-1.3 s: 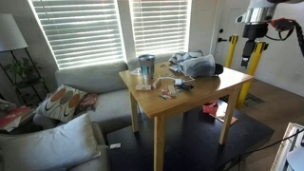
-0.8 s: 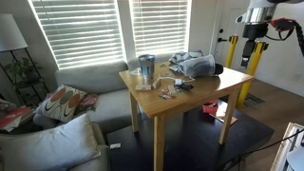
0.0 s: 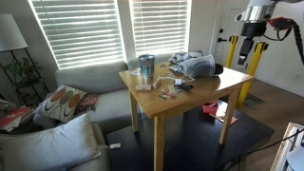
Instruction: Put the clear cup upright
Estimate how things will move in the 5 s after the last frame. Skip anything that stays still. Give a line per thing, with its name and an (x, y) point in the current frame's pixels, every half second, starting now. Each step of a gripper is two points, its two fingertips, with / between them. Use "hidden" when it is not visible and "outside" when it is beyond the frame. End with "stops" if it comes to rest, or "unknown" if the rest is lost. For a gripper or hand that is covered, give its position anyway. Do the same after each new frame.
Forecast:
clear plastic cup: (199, 67) (199, 67) (199, 66) (199, 66) (198, 66) (205, 61) (211, 57) (219, 53) (214, 52) (201, 57) (196, 60)
black utensils: (206, 70) (206, 70) (206, 70) (204, 69) (203, 68) (210, 61) (217, 55) (222, 50) (216, 48) (202, 53) (197, 56)
white charger with cable: (178, 80) (178, 80) (178, 80) (178, 80) (178, 80) (183, 78) (189, 77) stops
gripper: (243, 61)/(241, 64) (230, 56)/(225, 56) (216, 60)/(210, 56) (208, 62)/(202, 56) (204, 61)/(202, 59) (206, 56)/(206, 55) (213, 52)/(213, 52) (220, 49)/(220, 50) (215, 48)/(216, 49) (202, 53)/(202, 54) (193, 55)/(193, 56)

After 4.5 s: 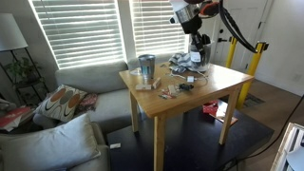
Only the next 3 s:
clear plastic cup: (201, 57) (196, 60) (191, 64) (188, 65) stops
black utensils: (202, 53) (197, 56) (192, 59) (189, 61) stops
gripper: (203, 53)/(203, 54) (193, 55)/(193, 56) (190, 60)/(191, 60) (190, 60)/(190, 63) (189, 55)/(189, 58) (192, 43)/(192, 47) (212, 20)/(209, 24)

